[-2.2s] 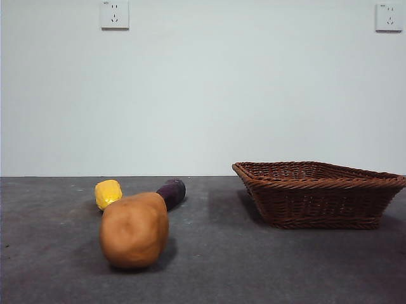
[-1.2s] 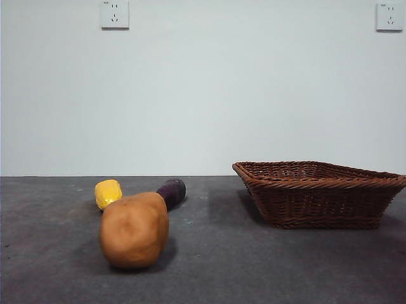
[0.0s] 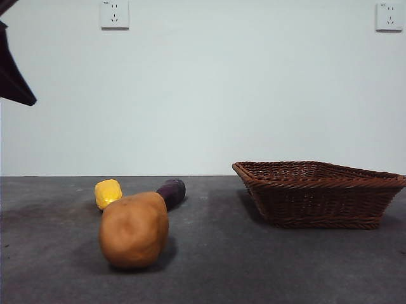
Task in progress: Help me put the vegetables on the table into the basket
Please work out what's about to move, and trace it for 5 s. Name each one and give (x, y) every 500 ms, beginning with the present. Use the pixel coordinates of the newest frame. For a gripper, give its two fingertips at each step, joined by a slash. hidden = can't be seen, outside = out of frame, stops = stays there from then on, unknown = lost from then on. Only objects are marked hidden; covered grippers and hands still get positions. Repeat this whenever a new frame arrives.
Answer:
brown wicker basket: (318, 194) (318, 194) (318, 194) (317, 193) (324, 183) (330, 137) (333, 114) (336, 117) (327, 115) (297, 95) (308, 105)
yellow corn cob: (108, 194) (108, 194) (108, 194) (108, 194) (108, 194) (108, 194) (108, 194) (128, 157) (203, 70) hidden hidden
left gripper: (0, 117)/(34, 103) (0, 114)/(44, 99) (0, 115)/(49, 98) (0, 123)/(48, 107) (36, 157)/(69, 144) (66, 164)/(120, 156) (75, 194)/(124, 189) (114, 153)/(138, 150) (187, 71)/(210, 60) (207, 79)/(241, 64) (175, 56)/(222, 29)
right gripper: outside (344, 129)/(394, 148) (331, 171)/(389, 177) (349, 180)/(358, 180) (352, 165)/(361, 163) (360, 118)/(369, 115) (368, 92)/(376, 89) (372, 95)/(380, 92) (364, 96)/(371, 93) (332, 75)/(340, 74) (341, 82)/(349, 80)

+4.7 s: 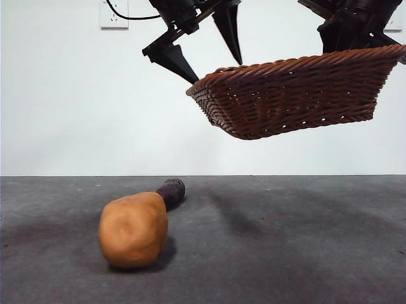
brown wicker basket: (296, 92) (313, 111) (333, 119) (337, 120) (337, 120) (337, 120) (326, 117) (300, 111) (284, 108) (307, 114) (335, 122)
yellow corn cob: hidden (252, 118) (275, 121) (281, 120) (280, 120) (281, 120) (264, 120) (240, 120) hidden hidden (276, 125)
orange-brown potato: (134, 231) (134, 231) (134, 231) (134, 231) (130, 231) (156, 173) (218, 75) (252, 53) (247, 88) (275, 108) (310, 117)
left gripper: (198, 83)/(241, 64) (164, 44)/(214, 14) (132, 96)/(190, 72) (102, 188)/(177, 178) (101, 211)/(168, 211) (129, 165)/(187, 159) (190, 84)/(244, 52) (226, 71)/(278, 27) (225, 88)/(291, 50) (190, 120)/(253, 91) (144, 163)/(192, 151)
right gripper: (331, 71)/(339, 70) (346, 86)/(354, 84) (370, 94)/(378, 91) (374, 97)/(382, 94) (374, 97)/(381, 94) (374, 96)/(382, 94) (361, 93)/(370, 91) (330, 88)/(339, 86) (309, 85)/(318, 84) (338, 90)/(347, 89) (372, 97)/(380, 94)

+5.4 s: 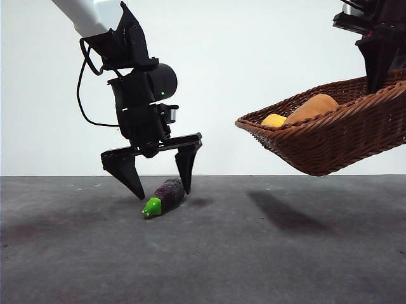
brown wicker basket: (334, 122) (334, 122) (321, 114) (287, 95) (276, 110) (304, 148) (311, 185) (310, 194) stops
yellow corn cob: (276, 125) (276, 125) (276, 125) hidden hidden (240, 134) (255, 170) (255, 179) stops
orange-brown potato: (311, 117) (311, 117) (292, 108) (262, 92) hidden (271, 132) (288, 172) (289, 182) stops
purple eggplant with green stem: (166, 197) (161, 172) (194, 91) (238, 33) hidden hidden hidden hidden hidden hidden hidden
left gripper: (143, 199)/(188, 193) (156, 166)/(174, 168) (184, 85)/(207, 83) (222, 38)/(252, 28) (216, 52)/(250, 35) outside outside outside outside outside (0, 85)/(22, 68)
right gripper: (372, 98)/(379, 95) (372, 98)/(379, 95) (357, 92)/(364, 89) (322, 76)/(331, 75) (310, 87)/(319, 86) (336, 123)/(345, 123) (340, 169)/(348, 169) (347, 130)/(368, 136) (355, 84)/(389, 94) outside outside

